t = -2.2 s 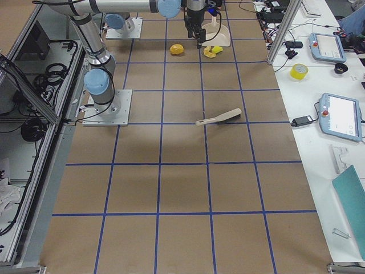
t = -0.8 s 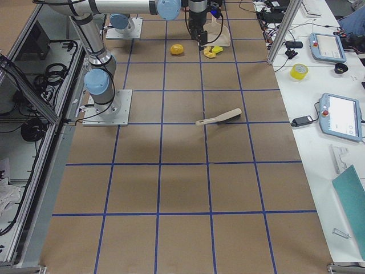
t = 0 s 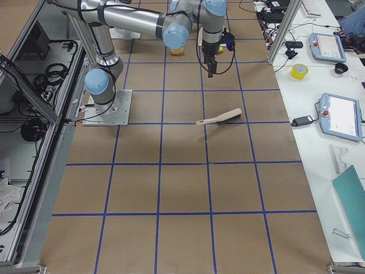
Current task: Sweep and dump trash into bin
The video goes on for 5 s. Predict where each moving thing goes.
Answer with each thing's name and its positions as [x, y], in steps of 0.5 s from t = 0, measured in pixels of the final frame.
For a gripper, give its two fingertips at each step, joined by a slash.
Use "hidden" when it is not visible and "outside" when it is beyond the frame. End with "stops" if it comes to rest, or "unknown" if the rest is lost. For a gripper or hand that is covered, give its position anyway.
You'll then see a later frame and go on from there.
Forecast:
beige hand brush: [223, 117] [223, 117] [223, 117] [223, 117] [223, 117] [223, 117] [223, 117] [223, 117] [223, 117] [223, 117] [223, 109]
robot's left gripper: [220, 12]/[208, 13] [220, 15]/[209, 15] [219, 19]/[208, 19] [218, 20]/[208, 20] [217, 20]/[208, 21] [214, 21]/[210, 21] stops
robot's right gripper: [205, 63]/[209, 76] [213, 86]/[218, 99] [211, 105]/[218, 119] [202, 115]/[209, 128] [196, 118]/[202, 130] [197, 120]/[204, 131] [200, 121]/[205, 129] [200, 120]/[205, 128] [200, 120]/[204, 128] [200, 122]/[203, 127] [201, 121]/[204, 125]

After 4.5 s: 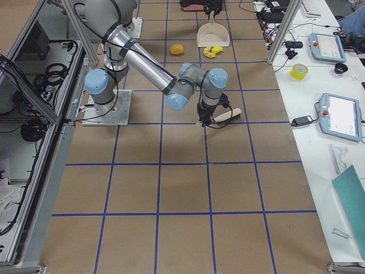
beige hand brush: [223, 117] [223, 109] [224, 102] [222, 92] [219, 81] [216, 69] [214, 61] [213, 53] [212, 47] [213, 50] [211, 51]
robot's right gripper: [200, 122]/[204, 127] [201, 121]/[203, 125] [200, 110]/[202, 114] [200, 94]/[201, 97] [196, 77]/[196, 81] [192, 64]/[192, 67] [192, 57]/[192, 60] [192, 49]/[193, 52] [191, 48]/[192, 51] [192, 50]/[193, 53] [191, 51]/[191, 53]

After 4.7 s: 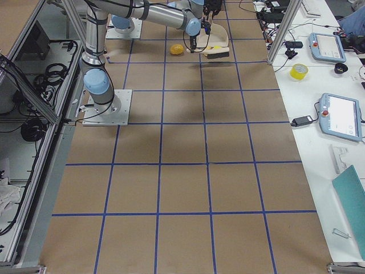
beige hand brush: [213, 52] [209, 51] [205, 50] [201, 49] [200, 36] [201, 26] [210, 32] [211, 40] [195, 50] [184, 53] [174, 54]
beige dustpan: [212, 34] [212, 34] [212, 34] [212, 34] [212, 34] [208, 34] [197, 34] [186, 35] [179, 36] stops
curved croissant piece: [209, 51] [207, 48] [205, 46] [204, 43] [203, 40] [199, 37] [188, 37] [178, 37] [171, 39] stops
yellow sponge piece: [217, 49] [217, 49] [216, 48] [216, 48] [214, 44] [209, 42] [198, 42] [188, 42] [181, 42] stops
robot's left gripper: [212, 22]/[208, 21] [212, 22]/[208, 21] [212, 22]/[208, 22] [212, 22]/[208, 22] [212, 22]/[208, 22] [210, 21]/[206, 21] [200, 20]/[196, 20] [187, 21]/[183, 21] [180, 22]/[176, 22] stops
robot's right gripper: [192, 51]/[192, 53] [189, 50]/[189, 53] [183, 45]/[183, 48] [178, 39]/[178, 41] [176, 29]/[175, 31] [179, 23]/[179, 26] [191, 26]/[191, 29] [189, 38]/[190, 40] [169, 47]/[169, 50] [157, 52]/[156, 55] [152, 47]/[152, 49]

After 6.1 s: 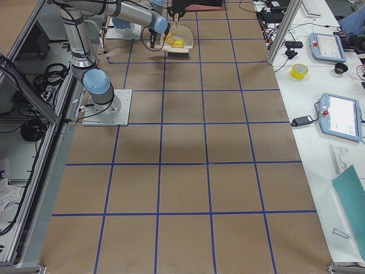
beige hand brush: [174, 51] [175, 42] [176, 32] [183, 29] [195, 34] [206, 41] [214, 55] [223, 69] [221, 82] [217, 95] [214, 107]
beige dustpan: [177, 37] [178, 37] [178, 37] [180, 35] [184, 30] [187, 27] hidden hidden hidden hidden hidden
round orange bun: [177, 47] [180, 43] [183, 40] [186, 35] [190, 30] [193, 26] hidden hidden hidden hidden hidden
curved croissant piece: [169, 39] [170, 39] [171, 39] [173, 37] [176, 32] [179, 29] hidden hidden hidden hidden hidden
yellow sponge piece: [179, 42] [178, 40] [178, 37] [179, 34] [182, 29] [185, 26] hidden hidden hidden hidden hidden
robot's left gripper: [178, 23]/[174, 22] [179, 23]/[175, 22] [179, 22]/[175, 22] [179, 23]/[175, 23] [181, 22]/[177, 22] [185, 13]/[181, 13] outside/[185, 0] outside outside outside outside
robot's right gripper: [153, 45]/[153, 48] [153, 35]/[153, 38] [155, 24]/[154, 27] [157, 23]/[157, 26] [166, 30]/[167, 33] [181, 39]/[181, 41] [192, 50]/[192, 52] [198, 66]/[199, 69] [199, 84]/[201, 88] [193, 103]/[196, 107] [191, 115]/[194, 119]

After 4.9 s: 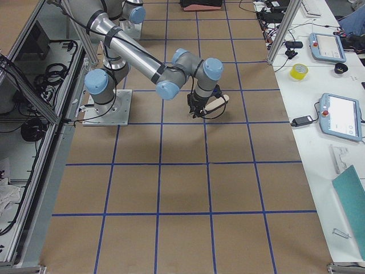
beige hand brush: [213, 105] [216, 112] [218, 119] stops
robot's right gripper: [191, 112]/[194, 116] [194, 125]/[197, 128] [197, 129]/[200, 133] [198, 129]/[200, 133] [198, 129]/[200, 133] [198, 129]/[200, 132] [198, 128]/[201, 132] [197, 123]/[205, 134] [200, 120]/[208, 133] [208, 111]/[215, 124] [215, 97]/[222, 109]

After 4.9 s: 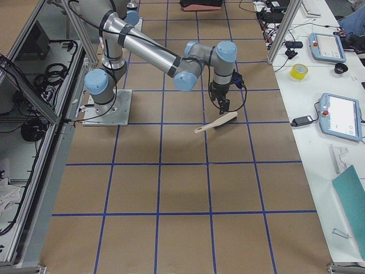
robot's left gripper: outside outside [216, 12]/[212, 11] [215, 18]/[211, 18] [217, 21]/[213, 20] [216, 22]/[212, 22] [220, 18]/[210, 18] [218, 5]/[206, 6] outside outside outside
robot's right gripper: [214, 100]/[221, 113] [217, 80]/[222, 92] [215, 56]/[218, 67] [207, 40]/[210, 49] [206, 35]/[208, 45] [209, 34]/[211, 44] [207, 34]/[209, 44] [200, 33]/[202, 44] [200, 32]/[202, 44] [201, 32]/[203, 43] [202, 31]/[205, 42]

